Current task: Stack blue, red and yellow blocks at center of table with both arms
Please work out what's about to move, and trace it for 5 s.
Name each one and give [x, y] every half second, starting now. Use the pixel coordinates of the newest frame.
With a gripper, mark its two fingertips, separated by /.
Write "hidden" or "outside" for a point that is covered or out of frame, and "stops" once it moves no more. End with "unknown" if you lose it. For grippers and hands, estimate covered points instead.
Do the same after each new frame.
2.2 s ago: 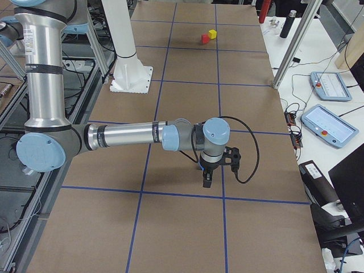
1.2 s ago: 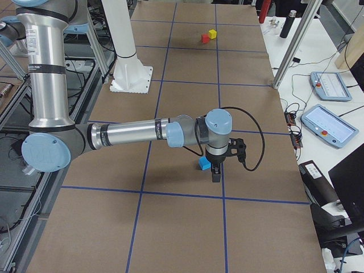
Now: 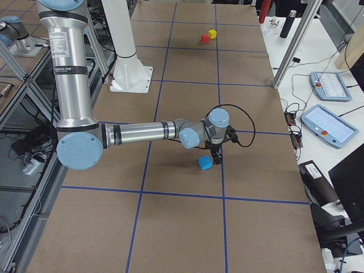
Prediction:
blue block: [205, 163] [205, 163] [211, 155] [217, 145] [223, 136] [228, 99] [220, 89] [212, 82] [209, 80] stops
robot's right gripper: [207, 149]/[215, 163] [204, 153]/[211, 166] [202, 157]/[208, 169] [203, 156]/[206, 164] [220, 132]/[223, 140] [226, 95]/[229, 102] [216, 77]/[217, 83] [208, 79]/[209, 84] [207, 75]/[208, 80] [206, 76]/[206, 80] [205, 77]/[205, 82]

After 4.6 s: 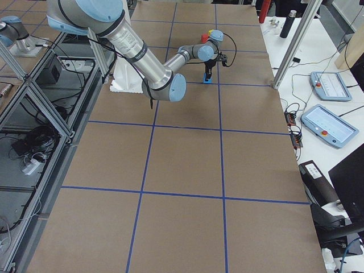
robot's left gripper: outside outside outside outside/[217, 4] [213, 16]/[215, 21] [208, 25]/[210, 30] [205, 29]/[207, 35] [203, 34]/[205, 40] [203, 36]/[205, 40] [203, 36]/[204, 39] [208, 41]/[209, 45]
robot's right gripper: [206, 76]/[206, 81] [205, 76]/[206, 82] [208, 73]/[208, 81] [218, 77]/[219, 87] [226, 95]/[229, 106] [231, 107]/[235, 120] [232, 109]/[236, 122] [232, 109]/[236, 122] [232, 110]/[236, 122] [233, 110]/[237, 123] [235, 115]/[238, 128]

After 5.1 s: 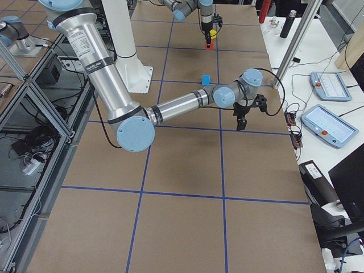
red block: [209, 44] [208, 53] [207, 61] [206, 69] [207, 72] stops
robot's left gripper: [207, 44]/[208, 48] [207, 57]/[207, 62] [205, 64]/[205, 69] [205, 68]/[205, 73] [206, 71]/[206, 76] [206, 72]/[206, 77] [206, 68]/[206, 76] [209, 58]/[209, 65] [216, 32]/[216, 38] [214, 19]/[217, 25] [215, 22]/[220, 28]
robot's right gripper: [235, 116]/[238, 130] [235, 122]/[238, 136] stops

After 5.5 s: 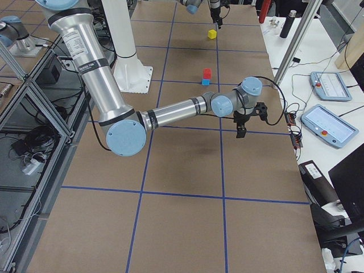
yellow block: [212, 34] [212, 34] [212, 34] [212, 34] [212, 34] [213, 34] [215, 33] [213, 43] [210, 56] [208, 64] [207, 66]
robot's left gripper: [214, 23]/[219, 28] [213, 25]/[217, 31] [211, 28]/[215, 34] [210, 29]/[214, 35] [211, 31]/[214, 35] [213, 30]/[215, 34] [215, 30]/[216, 33] [212, 43]/[212, 47] [211, 57]/[211, 63] [208, 63]/[208, 68] [207, 64]/[207, 69]

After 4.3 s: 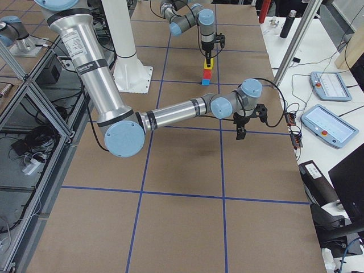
robot's left gripper: [209, 61]/[209, 66] [207, 64]/[207, 69] [207, 65]/[207, 70] [206, 65]/[207, 71] [207, 61]/[208, 70] [213, 38]/[213, 45] [215, 12]/[214, 19] outside outside stops
robot's right gripper: [235, 124]/[238, 138] [235, 124]/[238, 138] [236, 124]/[238, 138] [236, 124]/[238, 138] [236, 124]/[239, 138] [238, 125]/[241, 139] [245, 138]/[247, 154] [239, 152]/[236, 170] [220, 162]/[216, 182] [214, 167]/[210, 186] [213, 167]/[208, 186]

